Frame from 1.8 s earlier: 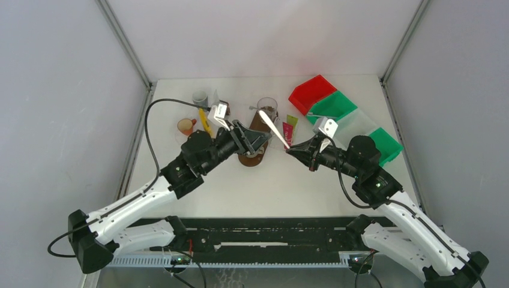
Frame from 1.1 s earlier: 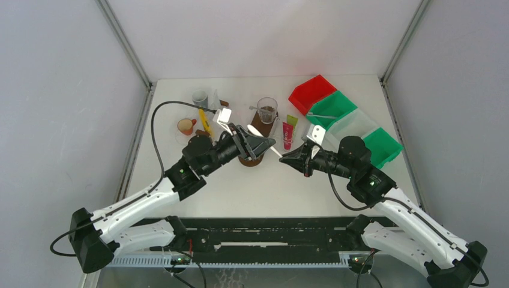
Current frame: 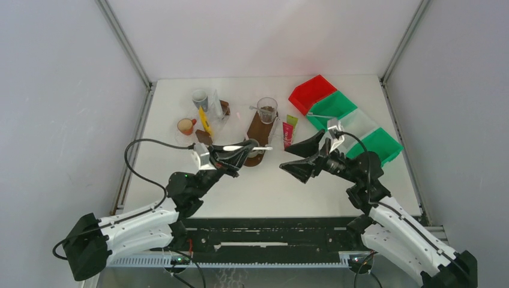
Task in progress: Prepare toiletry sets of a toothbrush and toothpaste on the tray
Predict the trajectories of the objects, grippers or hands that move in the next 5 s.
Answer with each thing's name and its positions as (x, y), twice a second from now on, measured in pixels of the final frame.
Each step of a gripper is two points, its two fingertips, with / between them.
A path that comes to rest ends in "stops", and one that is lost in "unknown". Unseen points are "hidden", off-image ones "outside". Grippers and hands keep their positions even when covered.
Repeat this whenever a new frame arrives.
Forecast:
white toothbrush: (247, 148) (248, 157) (258, 175) (257, 177) (257, 171) (262, 166) (277, 163) (286, 169) (286, 176) (286, 181) (285, 182)
robot's left gripper: (252, 141)/(253, 142) (256, 151)/(256, 152) (267, 170)/(267, 171) (266, 172)/(267, 173) (265, 168)/(265, 169) (259, 160)/(267, 184) (242, 159)/(256, 184) (257, 146)/(265, 160) (276, 156)/(279, 168) (286, 166)/(288, 172) (289, 170)/(289, 170)
robot's right gripper: (280, 163)/(285, 147) (276, 149)/(272, 156) (260, 152)/(256, 162) (253, 158)/(251, 163) (251, 160)/(251, 162) (256, 155)/(256, 155) (272, 147)/(272, 147) (281, 164)/(281, 164) (279, 174)/(279, 174) (277, 178)/(277, 178) (276, 179)/(276, 179)

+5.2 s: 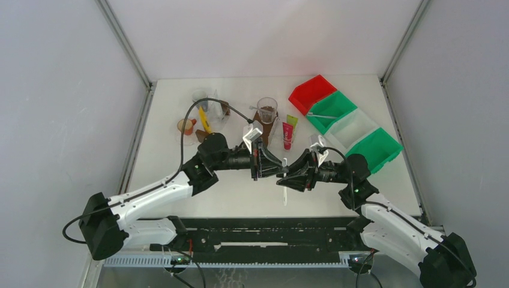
white toothbrush: (285, 182) (260, 157) (216, 115) (193, 82) (181, 72) (187, 79) (189, 83) (192, 87) stops
robot's left gripper: (289, 168)/(289, 168) (263, 148)/(263, 148) (207, 101)/(207, 101) (180, 66)/(180, 66) (168, 58)/(168, 58) (179, 67)/(179, 67) (181, 69)/(181, 69) (184, 76)/(185, 76) (179, 89)/(189, 84) (178, 81)/(190, 75) (210, 91)/(223, 98)
robot's right gripper: (276, 181)/(276, 175) (283, 186)/(284, 165) (284, 185)/(286, 164) (283, 182)/(287, 162) (280, 179)/(285, 162) (277, 177)/(283, 161) (277, 176)/(282, 160) (277, 175)/(282, 160) (278, 175)/(284, 159) (285, 153)/(297, 138) (314, 114)/(332, 115)

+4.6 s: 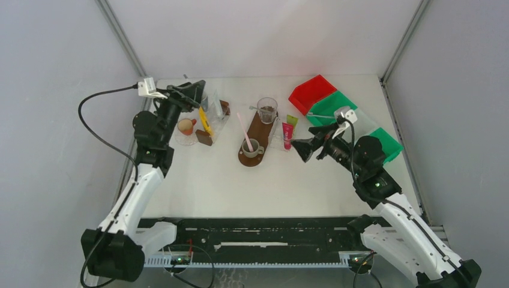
light blue toothbrush: (322, 116) (322, 116) (322, 116) (322, 116) (322, 116) (322, 116) (322, 116) (322, 116) (323, 109) (324, 109) (324, 131)
robot's left gripper: (190, 82)/(203, 80) (220, 97)/(232, 107) (238, 120)/(251, 135) (237, 121)/(251, 136) (237, 118)/(251, 134) (236, 117)/(251, 133) (236, 118)/(251, 134) (237, 118)/(252, 135) (237, 118)/(252, 134) (237, 117)/(252, 135) (249, 146)/(258, 170)
robot's right gripper: (291, 139)/(308, 129) (321, 112)/(335, 116) (322, 94)/(329, 102) (322, 107)/(326, 114) (323, 114)/(326, 119) (322, 114)/(325, 120) (321, 114)/(322, 120) (321, 115)/(321, 116) (324, 112)/(324, 112) (318, 111)/(318, 111) (317, 136)/(317, 136)

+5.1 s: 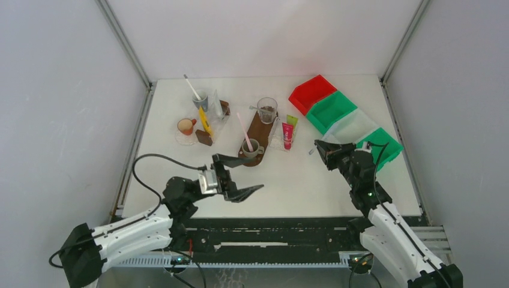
light blue toothbrush: (324, 138) (314, 149) (311, 152) (307, 154) (306, 154) (306, 155) (301, 156) (272, 155) (264, 175) (269, 186) (272, 189)
robot's left gripper: (256, 159)/(263, 183) (277, 171)/(283, 191) (292, 162)/(297, 177) (302, 159)/(306, 169) (303, 161)/(306, 169) (304, 162)/(305, 164) (300, 157)/(300, 159) (273, 155)/(274, 156) (256, 165)/(256, 166) (261, 178)/(262, 178) (264, 172)/(264, 173)
robot's right gripper: (315, 142)/(315, 142) (306, 154)/(306, 154) (304, 155)/(304, 155) (301, 156)/(301, 156) (300, 156)/(300, 156) (300, 156)/(300, 156) (300, 153)/(297, 162) (297, 156)/(296, 163) (281, 175)/(285, 165) (272, 193)/(278, 180) (269, 195)/(274, 183)

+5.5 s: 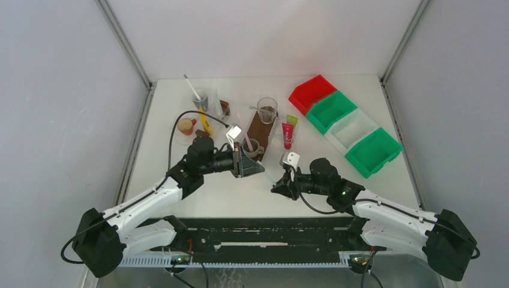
light blue toothbrush: (272, 181) (273, 180) (268, 175) (261, 171) (243, 159) (208, 135) (178, 118) (169, 116) (169, 114) (171, 114) (174, 116)
robot's left gripper: (263, 168)/(264, 168) (259, 160)/(264, 168) (265, 160)/(268, 163) (267, 163)/(267, 163) (241, 150)/(241, 150) (203, 125)/(203, 125) (164, 109)/(164, 109) (157, 106)/(157, 106) (161, 102)/(161, 102) (164, 103)/(164, 103) (168, 109)/(168, 109)
robot's right gripper: (272, 188)/(272, 188) (269, 183)/(269, 183) (267, 182)/(267, 182) (267, 185)/(269, 182) (272, 187)/(277, 173) (277, 182)/(283, 171) (281, 176)/(288, 166) stops

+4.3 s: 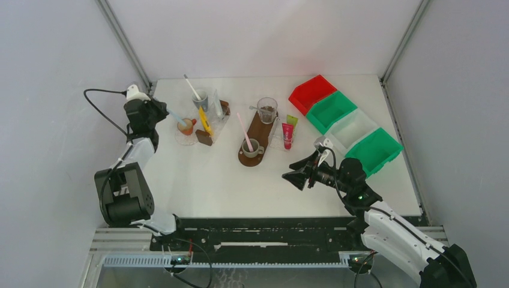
robot's left gripper: (164, 104)/(164, 104) (167, 107)/(167, 107) (170, 112)/(171, 111) (168, 115)/(173, 111) (157, 113)/(169, 105) (160, 118)/(175, 110) (212, 128)/(225, 137) (220, 109)/(237, 117) (230, 96)/(251, 111) (226, 102)/(248, 118) (226, 103)/(247, 119)
robot's right gripper: (283, 174)/(289, 165) (282, 174)/(289, 165) (282, 174)/(289, 166) (283, 174)/(289, 165) (283, 174)/(290, 165) (288, 174)/(295, 165) (293, 152)/(307, 138) (294, 128)/(315, 115) (299, 102)/(321, 99) (292, 96)/(315, 98) (294, 96)/(318, 100)

